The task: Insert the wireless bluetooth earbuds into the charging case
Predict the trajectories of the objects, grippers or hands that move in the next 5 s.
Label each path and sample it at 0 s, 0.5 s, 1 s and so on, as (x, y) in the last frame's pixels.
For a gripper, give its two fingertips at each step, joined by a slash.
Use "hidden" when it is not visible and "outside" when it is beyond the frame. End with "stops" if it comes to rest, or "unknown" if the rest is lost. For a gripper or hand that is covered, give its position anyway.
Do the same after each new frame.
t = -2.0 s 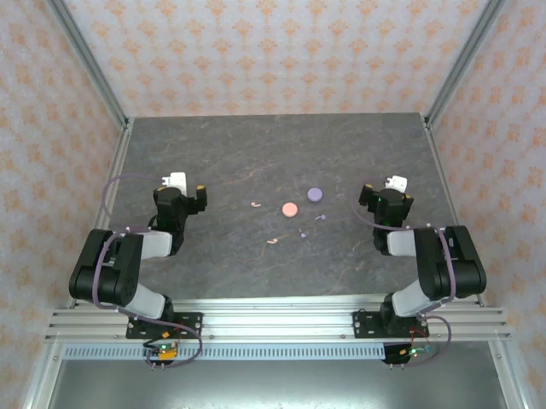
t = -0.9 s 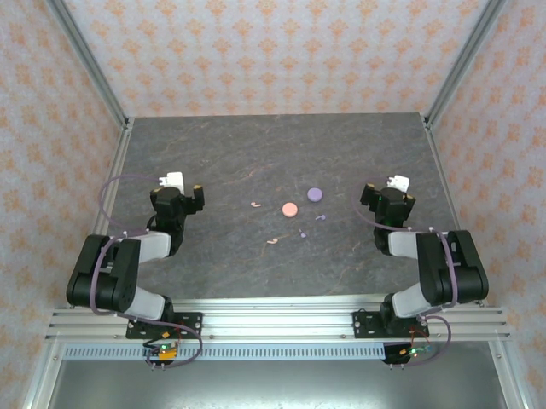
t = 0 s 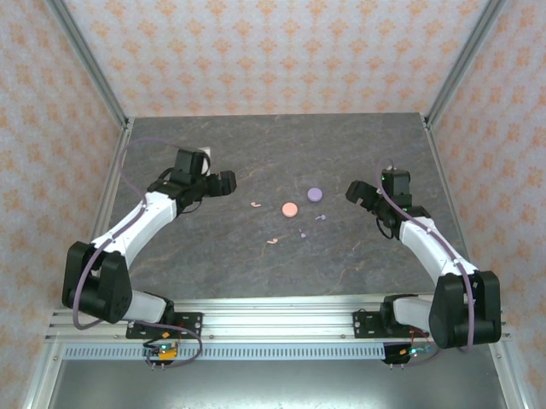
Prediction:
robot's left gripper: (206, 183)/(230, 180) (249, 191)/(261, 192) (267, 203)/(274, 203) (270, 209)/(274, 209) (274, 212)/(277, 212) (276, 221)/(280, 221) (273, 195)/(275, 195) (276, 200)/(277, 200) (275, 205)/(276, 205) (274, 217)/(275, 217) (271, 214)/(273, 214)
robot's right gripper: (354, 190)/(379, 203) (317, 204)/(331, 208) (306, 212)/(308, 213) (301, 212)/(302, 213) (296, 207)/(297, 207) (296, 202)/(297, 203) (301, 200)/(302, 200) (295, 213)/(295, 213) (294, 212)/(294, 212) (293, 205)/(293, 205) (298, 201)/(301, 202)

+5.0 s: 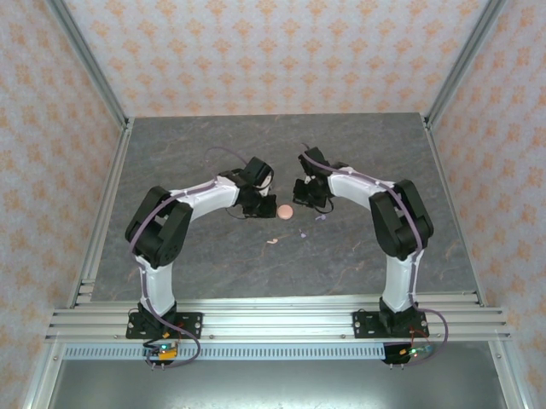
pink charging case: (285, 212) (285, 212) (285, 212) (285, 212) (285, 211) (285, 210) (286, 209) (286, 209) (287, 208) (288, 193) (288, 187)
robot's left gripper: (271, 215)/(273, 215) (264, 203)/(274, 202) (269, 211)/(279, 208) (272, 212)/(282, 208) (277, 211)/(285, 208) (280, 210)/(285, 208) (281, 210)/(285, 206) (281, 209)/(285, 205) (282, 207)/(285, 205) (282, 193)/(285, 191) (283, 186)/(285, 184)
robot's right gripper: (298, 201)/(301, 202) (297, 206)/(303, 209) (290, 207)/(296, 211) (291, 210)/(296, 212) (290, 209)/(293, 211) (291, 208)/(293, 210) (291, 207)/(293, 208) (291, 207)/(294, 208) (292, 205)/(296, 209) (297, 195)/(304, 201) (292, 185)/(299, 191)

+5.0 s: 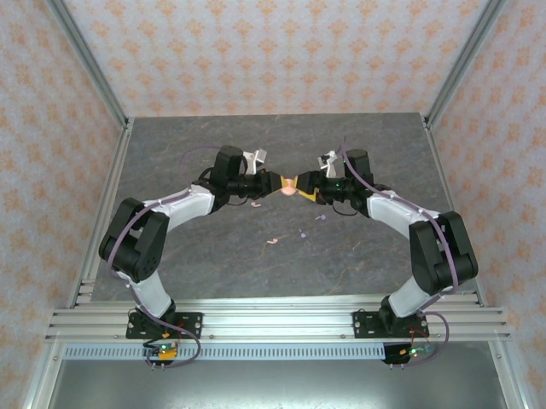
pink charging case: (288, 187) (288, 188) (288, 188) (289, 188) (289, 187) (289, 187) (289, 187) (290, 189) (290, 192) (292, 195) (289, 198)
robot's left gripper: (283, 186)/(285, 184) (283, 187)/(286, 185) (284, 187)/(286, 186) (282, 187)/(288, 185) (284, 190)/(291, 188) (288, 192)/(290, 191) (288, 192)/(290, 192) (288, 189)/(290, 192) (290, 193)/(292, 197) (291, 197)/(293, 201) (289, 201)/(292, 205)
robot's right gripper: (292, 185)/(299, 191) (291, 183)/(295, 187) (290, 182)/(293, 186) (291, 181)/(293, 184) (291, 180)/(293, 182) (291, 181)/(293, 183) (297, 182)/(306, 186) (302, 194)/(313, 193) (300, 197)/(310, 195) (301, 191)/(313, 190) (309, 183)/(324, 183)

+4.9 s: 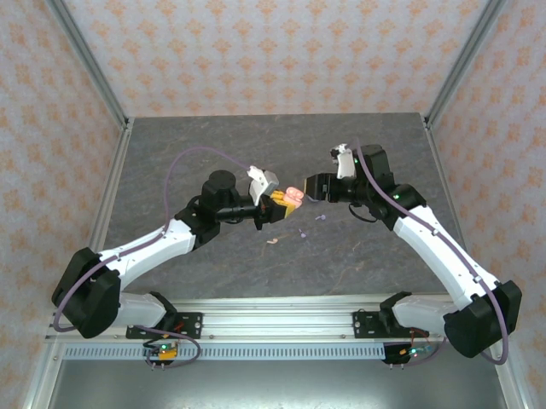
pink charging case: (293, 198) (274, 201) (259, 204) (254, 204) (253, 204) (252, 204) (249, 204) (244, 204) stops
robot's left gripper: (290, 201)/(292, 205) (273, 205)/(276, 209) (255, 208)/(259, 212) (251, 207)/(256, 212) (251, 207)/(256, 212) (250, 207)/(255, 212) (248, 207)/(253, 211) (241, 207)/(246, 212) stops
robot's right gripper: (306, 185)/(320, 184) (304, 195)/(316, 196) (280, 233)/(284, 233) (270, 249)/(273, 249) (273, 245)/(275, 245) (275, 237)/(276, 237) (274, 234)/(276, 234) (269, 231)/(279, 230) (262, 228)/(274, 227) (264, 232)/(274, 232) (269, 232)/(273, 231)

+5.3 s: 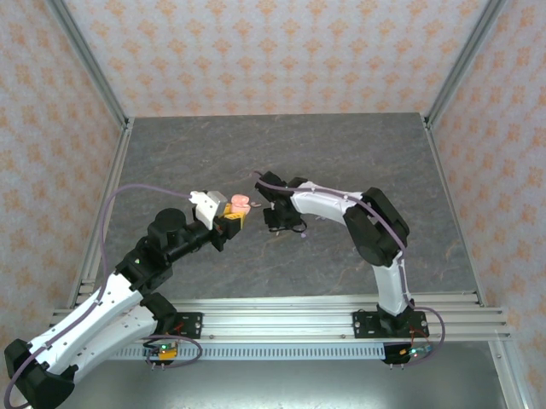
pink charging case: (240, 205) (240, 205) (240, 206) (240, 207) (240, 208) (240, 209) (240, 209) (243, 210) (251, 214) (257, 214) (267, 209)
pink earbud: (277, 232) (288, 221) (288, 221) (288, 221) (288, 221) (288, 221) (288, 221) (291, 220) (294, 214) (291, 204) (289, 196)
robot's left gripper: (238, 208)/(243, 213) (237, 208)/(243, 213) (237, 209)/(243, 213) (238, 210)/(243, 215) (238, 211)/(243, 216) (238, 211)/(243, 216) (238, 211)/(243, 216) (241, 212)/(247, 216) (249, 217)/(255, 220) (255, 219)/(261, 221) (266, 213)/(270, 215)
robot's right gripper: (276, 228)/(280, 227) (286, 218)/(291, 217) (281, 218)/(293, 214) (281, 215)/(294, 216) (282, 214)/(293, 215) (283, 216)/(292, 217) (285, 216)/(291, 217) (288, 216)/(293, 216) (290, 210)/(295, 210) (288, 199)/(293, 200) (288, 186)/(293, 187)

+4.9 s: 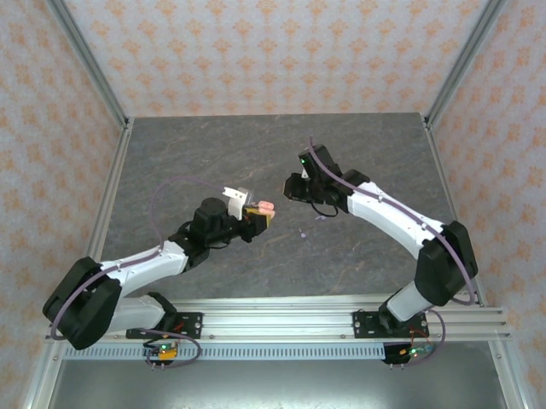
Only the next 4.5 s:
pink charging case: (265, 211) (272, 202) (276, 198) (281, 193) (280, 193) (280, 193) (280, 194) (277, 195) (263, 201) (249, 206)
pink earbud: (289, 196) hidden hidden hidden hidden hidden hidden hidden hidden (250, 210)
robot's left gripper: (264, 214)/(269, 216) (272, 205)/(275, 207) (280, 199)/(284, 201) (281, 197)/(285, 199) (281, 197)/(285, 199) (280, 195)/(284, 197) (280, 197)/(283, 199) (279, 198)/(283, 201) (274, 202)/(278, 204) (250, 207)/(256, 210)
robot's right gripper: (288, 189)/(293, 190) (288, 182)/(292, 182) (285, 181)/(289, 181) (283, 180)/(287, 181) (282, 181)/(287, 181) (281, 182)/(285, 183) (279, 186)/(286, 186) (279, 188)/(289, 189) (287, 186)/(301, 187) (287, 192)/(300, 192)

